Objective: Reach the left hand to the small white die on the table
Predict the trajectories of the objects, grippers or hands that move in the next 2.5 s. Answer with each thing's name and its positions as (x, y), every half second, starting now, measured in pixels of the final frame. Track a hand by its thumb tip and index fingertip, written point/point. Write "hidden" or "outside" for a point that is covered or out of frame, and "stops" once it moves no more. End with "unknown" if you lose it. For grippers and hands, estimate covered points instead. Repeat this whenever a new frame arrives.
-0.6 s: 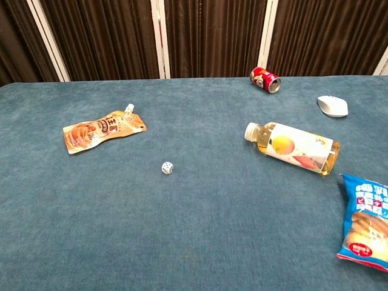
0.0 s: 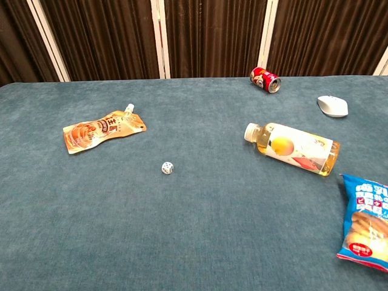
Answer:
small white die: (167, 168) (167, 168) (167, 168) (167, 168) (165, 171) (161, 175)
left robot hand: outside (39, 163)/(81, 118) (112, 181)/(146, 148) (139, 191)/(170, 160) (131, 198)/(164, 165) (118, 201)/(153, 168)

